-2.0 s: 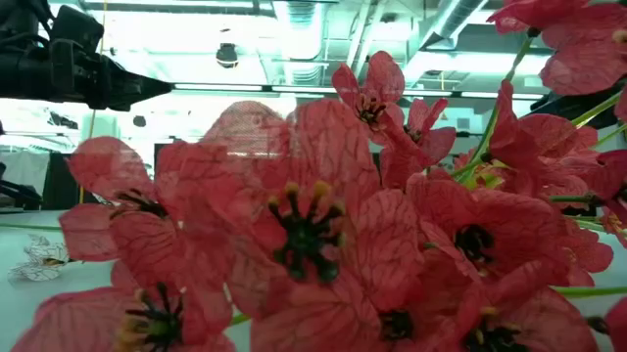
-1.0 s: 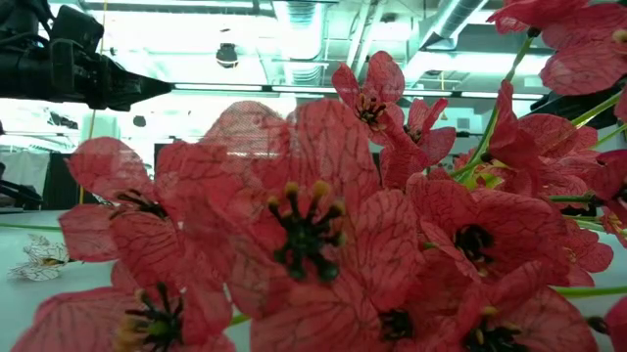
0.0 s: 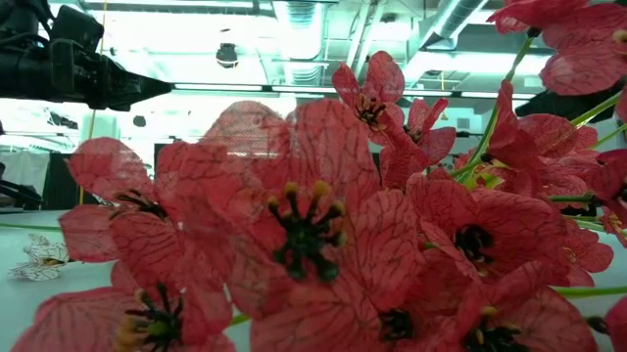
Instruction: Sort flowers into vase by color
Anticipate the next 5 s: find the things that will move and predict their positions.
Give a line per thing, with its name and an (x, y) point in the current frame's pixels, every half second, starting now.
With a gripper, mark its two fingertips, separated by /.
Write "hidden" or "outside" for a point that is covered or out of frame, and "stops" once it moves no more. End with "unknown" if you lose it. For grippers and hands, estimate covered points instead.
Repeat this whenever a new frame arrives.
red flower bunch: (377, 220) (377, 220) (377, 220) (377, 220) (377, 220) (377, 220) (377, 220) (377, 220) (377, 220) (377, 220) (408, 221)
white flower bunch with dark veins: (196, 244) (196, 244) (196, 244) (196, 244) (196, 244) (196, 244) (196, 244) (196, 244) (196, 244) (196, 244) (209, 242)
robot's right gripper: (518, 112)/(517, 113) (508, 63)/(506, 66) (505, 43)/(492, 74) (471, 5)/(458, 42) (379, 43)/(386, 71) (323, 124)/(344, 143) (300, 189)/(326, 199) (304, 207)/(330, 214) (301, 224)/(328, 229) (298, 220)/(325, 226) (300, 219)/(317, 223)

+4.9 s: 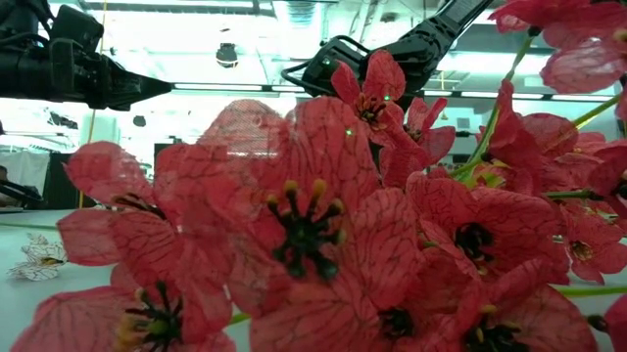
red flower bunch: (377, 220) (513, 219) (568, 194) stops
orange-red flower bunch: hidden (275, 205) (298, 204) (296, 210) stops
small white flower bunch: hidden hidden (308, 169) (320, 96) (394, 68) (443, 55) (449, 63) (449, 71) (453, 75) (454, 82) (455, 87)
white flower bunch with dark veins: (196, 244) (302, 235) (511, 239) stops
robot's right gripper: (298, 218)/(319, 223) (306, 220)/(310, 221) (311, 180)/(314, 182) (331, 83)/(334, 85) (422, 57)/(424, 58) (454, 79)/(456, 79) (463, 84)/(465, 84) (452, 86)/(455, 87) (454, 95)/(457, 95) (461, 109)/(464, 110) (461, 109)/(464, 110)

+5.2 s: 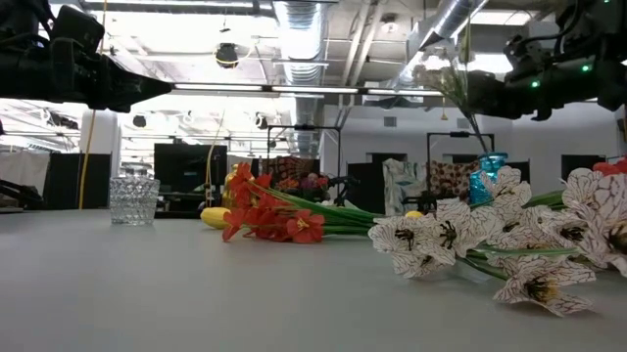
red flower bunch: (566, 196) (566, 196) (566, 196) (566, 196) (566, 196) (566, 196) (566, 196) (566, 196) (568, 194) (572, 164) (557, 197)
orange-red flower bunch: (296, 210) (296, 210) (296, 210) (296, 210) (296, 210) (296, 210) (296, 210) (296, 210) (296, 209) (298, 187) (301, 82)
small white flower bunch: (456, 88) (465, 104) (473, 117) stops
robot's left gripper: (169, 91)/(169, 91) (169, 91)/(169, 91) (169, 91)/(169, 91) (169, 91)/(169, 91) (169, 91)/(169, 91) (169, 91)/(169, 91) (169, 91)/(169, 91) (169, 91)/(169, 91) (169, 91)/(169, 91) (169, 80)/(169, 80) (168, 67)/(164, 62)
robot's right gripper: (459, 109)/(466, 110) (455, 104)/(475, 105) (454, 61)/(474, 62) outside/(475, 9) outside outside/(401, 9) (328, 104)/(332, 110) (336, 209)/(339, 205) (358, 231)/(358, 229) (352, 214)/(352, 215) (313, 91)/(314, 92)

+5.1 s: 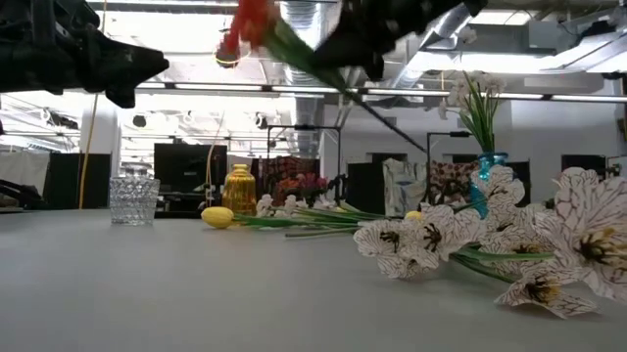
orange-red flower bunch: (302, 57) (289, 12) (285, 6) (285, 6) (285, 6) (285, 6) (285, 6) (285, 6) (270, 19) (252, 35) (237, 50)
robot's left gripper: (167, 66)/(163, 61) (165, 57)/(158, 49) (178, 49)/(168, 34) (215, 48)/(210, 33) (272, 39)/(270, 25) (301, 22)/(300, 6) (302, 14)/(302, 9) (302, 12)/(302, 11) (298, 31)/(298, 30) (270, 58)/(271, 58) (247, 89)/(247, 89)
robot's right gripper: (305, 63)/(305, 65) outside/(281, 1) outside outside outside outside outside outside/(282, 0) outside/(309, 21) outside/(333, 23) (329, 20)/(330, 43)

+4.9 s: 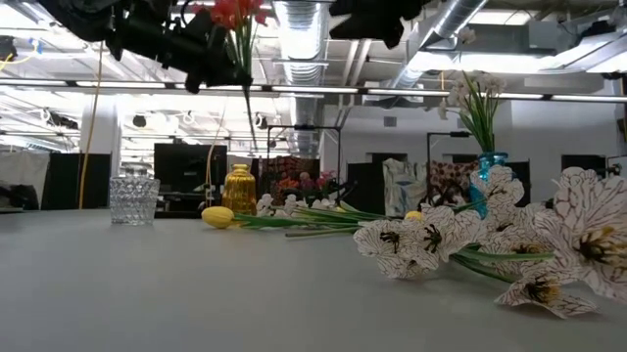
red flower bunch: (554, 207) (554, 207) (554, 207) (554, 207) (554, 207) (554, 207) (554, 207) (554, 207) (554, 207) (554, 207) (537, 189)
orange-red flower bunch: (238, 47) (235, 62) (232, 77) (229, 93) (226, 107) stops
robot's left gripper: (250, 83)/(251, 82) (243, 97)/(243, 97) (240, 106)/(241, 105) (230, 122)/(236, 119) (205, 139)/(210, 140) (180, 115)/(183, 113) (174, 99)/(169, 88) (167, 87)/(157, 73) (183, 93)/(172, 79) (202, 118)/(190, 105) (214, 118)/(202, 106)
robot's right gripper: (330, 14)/(331, 38) (329, 22)/(330, 45) (329, 23)/(330, 45) (329, 23)/(330, 45) (333, 28)/(333, 50) (355, 59)/(355, 78) (404, 111)/(406, 122) (458, 176)/(461, 180) (498, 213)/(498, 210) (537, 242)/(535, 235) (546, 246)/(544, 243)

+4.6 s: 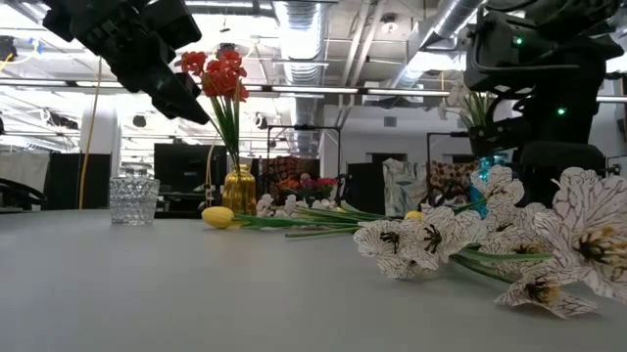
red flower bunch: (554, 207) (533, 185) (513, 162) (462, 129) (409, 88) (388, 52) (359, 58) (323, 82) (325, 84) (325, 73) (321, 69)
robot's left gripper: (205, 120)/(193, 108) (219, 112)/(207, 99) (238, 77)/(227, 59) (246, 4)/outside (251, 22)/outside (290, 48)/(291, 3) (331, 44)/outside (338, 56)/(334, 7) (323, 64)/(320, 11) (319, 80)/(317, 29) (328, 93)/(327, 46)
robot's right gripper: (542, 244)/(539, 238) (542, 243)/(541, 242) (479, 187)/(478, 187) (416, 123)/(414, 124) (375, 71)/(372, 70) (360, 26)/(357, 23) (350, 59)/(346, 54) (326, 85)/(323, 79) (331, 80)/(327, 74) (340, 72)/(336, 65) (329, 78)/(326, 72)

